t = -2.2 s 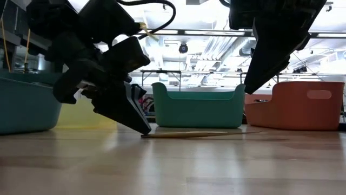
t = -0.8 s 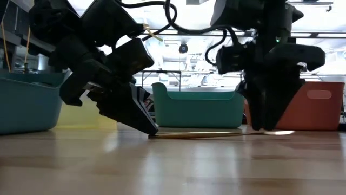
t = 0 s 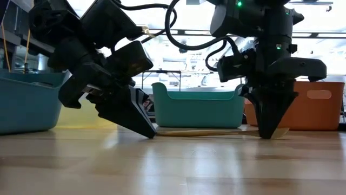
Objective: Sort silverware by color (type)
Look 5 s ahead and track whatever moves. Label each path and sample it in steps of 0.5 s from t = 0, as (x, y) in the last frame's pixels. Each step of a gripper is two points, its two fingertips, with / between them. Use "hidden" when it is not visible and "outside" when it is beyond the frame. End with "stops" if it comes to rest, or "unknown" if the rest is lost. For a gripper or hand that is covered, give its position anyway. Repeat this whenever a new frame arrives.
wooden knife: (221, 133) (220, 132) (219, 133) (218, 134) (217, 134) (217, 133) (216, 133) (216, 133) (216, 133) (216, 133) (221, 125)
robot's left gripper: (149, 142)/(149, 142) (148, 116)/(148, 116) (152, 21)/(152, 21) (165, 95)/(165, 95) (164, 125)/(164, 125) (158, 131)/(158, 131) (158, 133)/(158, 133) (158, 133)/(158, 133) (158, 133)/(158, 133) (157, 129)/(157, 129) (152, 83)/(152, 83)
robot's right gripper: (270, 143)/(269, 143) (271, 138)/(271, 138) (288, 114)/(288, 114) (272, 110)/(272, 110) (268, 109)/(268, 109) (269, 108)/(262, 107) (275, 127)/(265, 123) (272, 133)/(264, 131) (271, 143)/(270, 142) (271, 143)/(270, 143) (270, 134)/(269, 134)

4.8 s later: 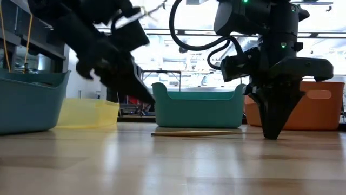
wooden knife: (216, 133) (230, 114) (236, 86) (199, 27) (180, 21) (161, 15) (147, 11) (147, 11) (147, 11) (128, 17) (112, 16)
robot's left gripper: (154, 106)/(154, 106) (138, 63)/(138, 63) (121, 15)/(121, 15) (126, 1)/(126, 1) (143, 14)/(143, 12) (156, 6)/outside (159, 9)/outside (156, 4)/outside (154, 1)/(154, 0) (141, 9)/(141, 9) (122, 1)/(122, 1)
robot's right gripper: (272, 143)/(270, 143) (274, 119)/(273, 119) (300, 109)/(298, 110) (211, 43)/(211, 45) (192, 26)/(192, 27) (180, 30)/(180, 31) (153, 42)/(154, 43) (155, 43)/(156, 44) (155, 42)/(156, 45) (161, 55)/(168, 57) (212, 36)/(214, 44)

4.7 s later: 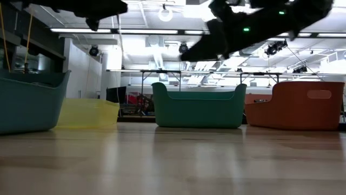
wooden knife: (119, 19) (107, 14) (95, 9) hidden hidden hidden hidden hidden hidden hidden hidden
robot's left gripper: (128, 8)/(128, 8) outside (122, 3)/(122, 3) (38, 10)/(37, 9) outside outside outside outside outside outside outside
robot's right gripper: (174, 58)/(180, 60) (230, 15)/(226, 28) (231, 10)/(227, 23) (231, 11)/(226, 24) (231, 11)/(226, 24) (231, 16)/(226, 28) (231, 16)/(226, 29) stops

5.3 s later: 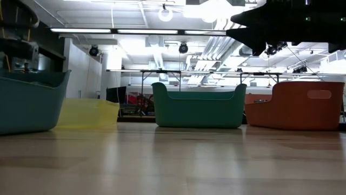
wooden knife: hidden hidden hidden hidden hidden hidden (4, 159) (56, 127) (121, 87) (187, 47) (156, 33)
robot's left gripper: outside (35, 46)/(13, 44) outside outside (26, 119)/outside (19, 151)/outside (8, 166)/outside (17, 164)/(16, 165) (116, 114)/(116, 114) (205, 30)/(205, 30) outside

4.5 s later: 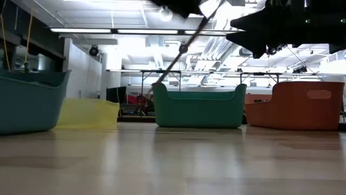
wooden knife: (187, 47) (156, 33) (126, 19) (119, 15) (119, 15) (119, 16) (119, 16) (119, 16) (119, 17) (123, 10) (71, 4)
robot's left gripper: (205, 30)/(205, 30) outside (120, 2)/(120, 2) (119, 1)/(119, 1) (119, 1)/(119, 1) (119, 2)/(119, 2) (119, 2)/(119, 2) (119, 3)/(119, 3) (120, 4)/(120, 4) outside outside
robot's right gripper: (230, 24)/(226, 36) (230, 17)/(226, 31) outside/(215, 11) outside/(202, 11) (203, 10)/(202, 22) (202, 26)/(202, 26) (201, 27)/(201, 27) (202, 28)/(202, 28) (202, 30)/(202, 30) (202, 30)/(202, 30) (202, 34)/(202, 34)

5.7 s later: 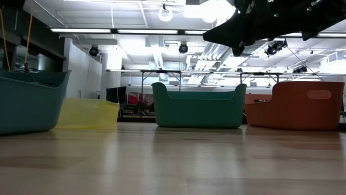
robot's left gripper: outside outside outside outside outside outside outside (53, 19)/(53, 19) (90, 3)/(90, 3) (106, 7)/(106, 7) (102, 25)/(102, 25)
robot's right gripper: (203, 37)/(203, 37) (203, 37)/(203, 37) (203, 38)/(203, 38) (203, 45)/(203, 45) (201, 44)/(201, 44) (201, 44)/(201, 44) (201, 44)/(201, 44) (201, 44)/(201, 44) (200, 37)/(200, 37) (199, 39)/(199, 39) (208, 38)/(208, 38)

